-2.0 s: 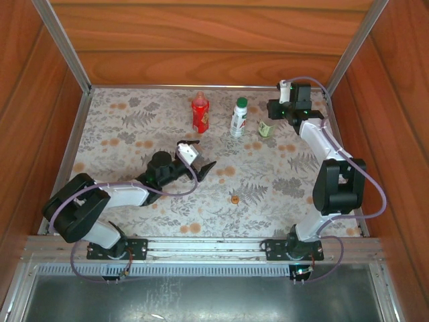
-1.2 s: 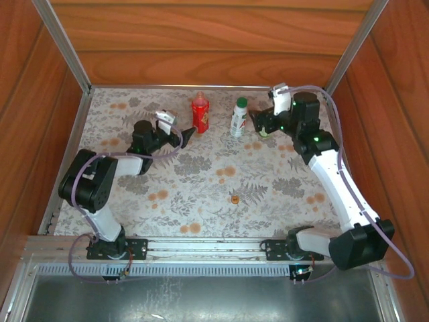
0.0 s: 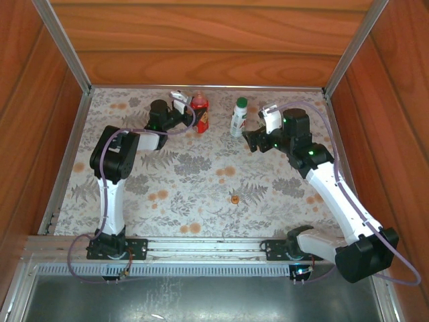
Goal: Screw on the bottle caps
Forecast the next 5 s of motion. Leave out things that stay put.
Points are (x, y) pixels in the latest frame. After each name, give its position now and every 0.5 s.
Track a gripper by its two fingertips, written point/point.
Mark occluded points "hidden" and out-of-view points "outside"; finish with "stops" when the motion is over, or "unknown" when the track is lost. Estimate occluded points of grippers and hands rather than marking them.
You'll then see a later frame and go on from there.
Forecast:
red-labeled bottle: (200, 114) (199, 118) (212, 144) (215, 168) stops
robot's left gripper: (196, 98)/(206, 108) (199, 102)/(206, 111) (212, 131)/(216, 143) (218, 155)/(219, 171) stops
robot's right gripper: (243, 133)/(265, 123) (244, 135)/(266, 124) (249, 143)/(273, 136) (245, 155)/(266, 149) (245, 156)/(265, 150) (245, 156)/(265, 150) (246, 155)/(265, 151) (236, 182)/(254, 179) (228, 203)/(243, 198) (231, 200)/(241, 197) (230, 199)/(238, 196)

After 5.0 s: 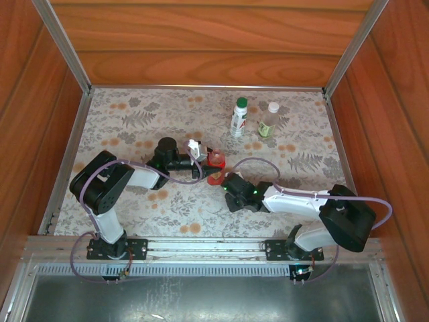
robot's right gripper: (230, 199)/(238, 196) (230, 200)/(238, 198) (233, 199)/(240, 197) (226, 177)/(233, 174) (220, 149)/(228, 145) (214, 149)/(221, 145) (213, 152)/(221, 147) (212, 153)/(220, 148) (213, 153)/(219, 148) (212, 153)/(219, 148) (210, 156)/(222, 148)

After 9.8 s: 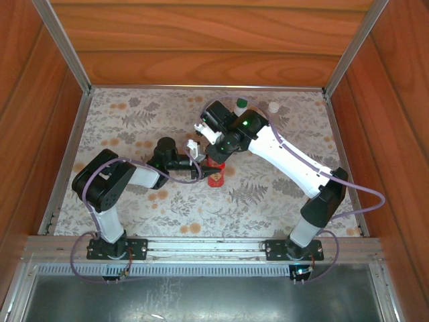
red-labeled bottle: (215, 169) (217, 168) (217, 168) (217, 168) (217, 168) (217, 167) (219, 163) (223, 159) (218, 169) (217, 176) (217, 182)
orange bottle cap: hidden hidden hidden hidden hidden hidden hidden hidden (217, 152) (216, 156) (214, 162)
robot's left gripper: (219, 156)/(220, 169) (220, 154)/(221, 167) (220, 154)/(221, 167) (220, 154)/(221, 167) (220, 154)/(221, 167) (220, 154)/(221, 167) (220, 149)/(222, 162) (224, 142)/(232, 152) (219, 154)/(222, 167) (223, 169)/(220, 184) (223, 169)/(219, 184)
robot's right gripper: (214, 155)/(220, 149) (215, 151)/(222, 148) (217, 156)/(231, 147) (215, 147)/(225, 140) (212, 151)/(218, 145) (213, 153)/(219, 147) (214, 148)/(220, 144) (222, 138)/(229, 137) (217, 153)/(227, 140) (209, 170)/(212, 154) (208, 169)/(209, 159)

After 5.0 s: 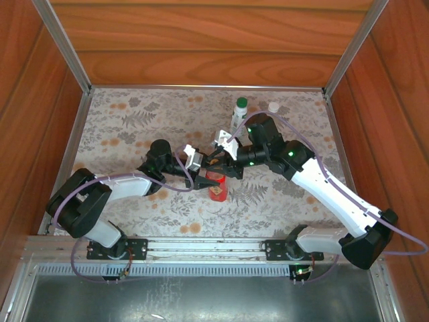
red-labeled bottle: (217, 182) (217, 182) (218, 171) (220, 151) (219, 150) (218, 169) (218, 170) (220, 152) (218, 161) (217, 170) (215, 177)
orange bottle cap: (214, 162) (214, 161) (215, 151) (217, 131) (217, 131) (214, 151) (214, 150) (217, 133) (215, 142) (214, 150) (213, 156)
robot's left gripper: (223, 169)/(219, 184) (223, 169)/(220, 184) (223, 164)/(221, 179) (220, 131)/(227, 142) (215, 126)/(223, 137) (222, 157)/(221, 173) (223, 161)/(220, 176) (222, 132)/(229, 144) (221, 133)/(227, 145) (221, 157)/(219, 172) (222, 165)/(218, 179)
robot's right gripper: (208, 169)/(209, 159) (207, 167)/(209, 155) (208, 163)/(210, 155) (212, 124)/(218, 120) (213, 139)/(224, 129) (211, 158)/(215, 145) (210, 159)/(212, 151) (216, 128)/(223, 124) (217, 132)/(229, 125) (212, 163)/(217, 148) (208, 162)/(210, 155)

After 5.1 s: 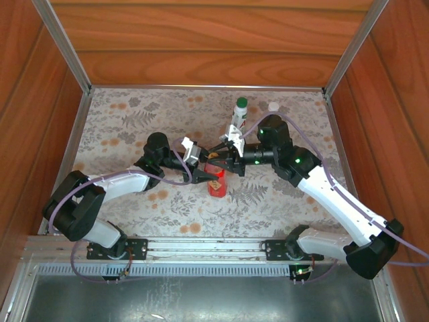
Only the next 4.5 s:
red-labeled bottle: (215, 176) (219, 146) (221, 151) (219, 172) (218, 174) (218, 176) (217, 178) (217, 174) stops
orange bottle cap: (213, 156) (219, 126) (223, 133) (217, 155) stops
robot's left gripper: (222, 163)/(218, 178) (221, 132)/(228, 143) (224, 136)/(229, 149) (224, 160)/(221, 175) (224, 165)/(220, 179) (224, 166)/(219, 180) (224, 164)/(220, 178) (218, 136)/(225, 148) (220, 137)/(227, 150) (222, 160)/(220, 174)
robot's right gripper: (209, 160)/(210, 153) (216, 125)/(223, 122) (217, 132)/(226, 125) (213, 163)/(218, 149) (209, 165)/(211, 153) (209, 162)/(211, 153) (210, 160)/(212, 153) (215, 130)/(221, 126) (216, 134)/(228, 126) (215, 157)/(221, 141)

